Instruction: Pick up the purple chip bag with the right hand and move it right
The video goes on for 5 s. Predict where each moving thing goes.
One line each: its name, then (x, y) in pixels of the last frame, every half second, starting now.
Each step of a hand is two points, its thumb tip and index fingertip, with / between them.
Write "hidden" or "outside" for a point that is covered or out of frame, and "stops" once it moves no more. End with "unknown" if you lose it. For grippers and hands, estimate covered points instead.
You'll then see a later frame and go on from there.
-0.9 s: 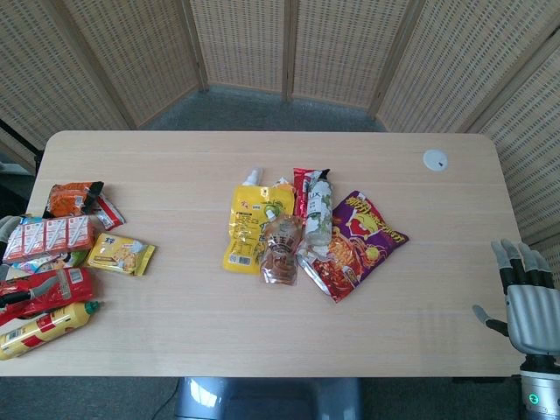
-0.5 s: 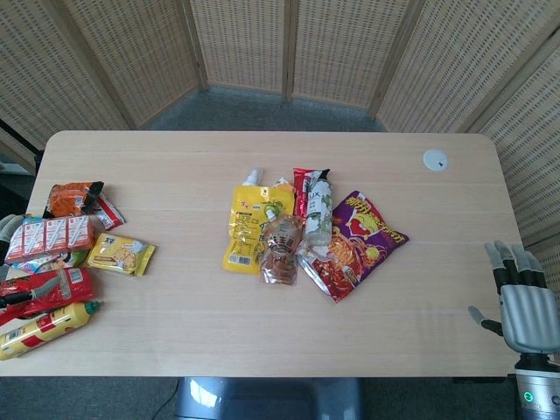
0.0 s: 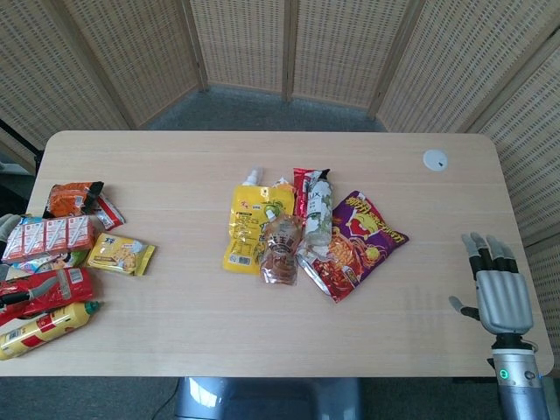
purple chip bag: (351, 246) (351, 246) (351, 246) (351, 246) (351, 246) (358, 240) (377, 225) (382, 222) (382, 222) (394, 235) (394, 235)
white and green drink pouch: (318, 210) (318, 210) (318, 210) (318, 210) (318, 210) (322, 208) (335, 203) stops
brown spouted pouch: (281, 249) (281, 249) (281, 249) (281, 249) (281, 249) (282, 249) (285, 251) (288, 252) (296, 258) stops
right robot hand: (452, 298)/(464, 235) (409, 291)/(414, 231) (371, 299)/(368, 239) (353, 309)/(336, 253) (340, 309)/(318, 255) (346, 312)/(321, 258) (404, 293)/(394, 238) (382, 278)/(372, 222) (379, 290)/(371, 239) (433, 321)/(429, 264) (414, 293)/(410, 238)

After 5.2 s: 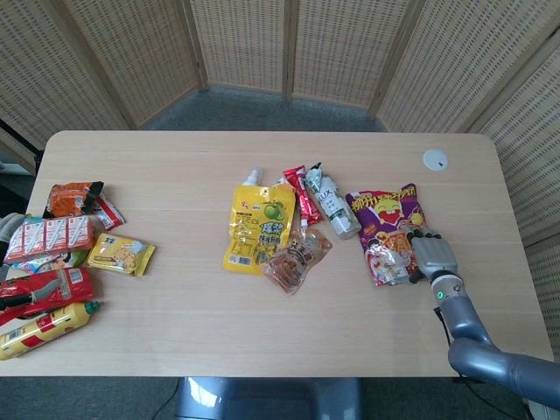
purple chip bag: (394, 235) (404, 252) (414, 260) (414, 260) (414, 260) (414, 260) (415, 260) (416, 257) (419, 260) (424, 261) (424, 257)
right robot hand: (406, 282)/(403, 228) (417, 309)/(409, 253) (443, 320)/(443, 262) (404, 271)/(433, 233) (397, 262)/(437, 239) (398, 270)/(440, 254) (396, 276)/(440, 263) (400, 275)/(442, 262) (402, 272)/(440, 258) (408, 265)/(444, 252) (406, 254)/(440, 241)

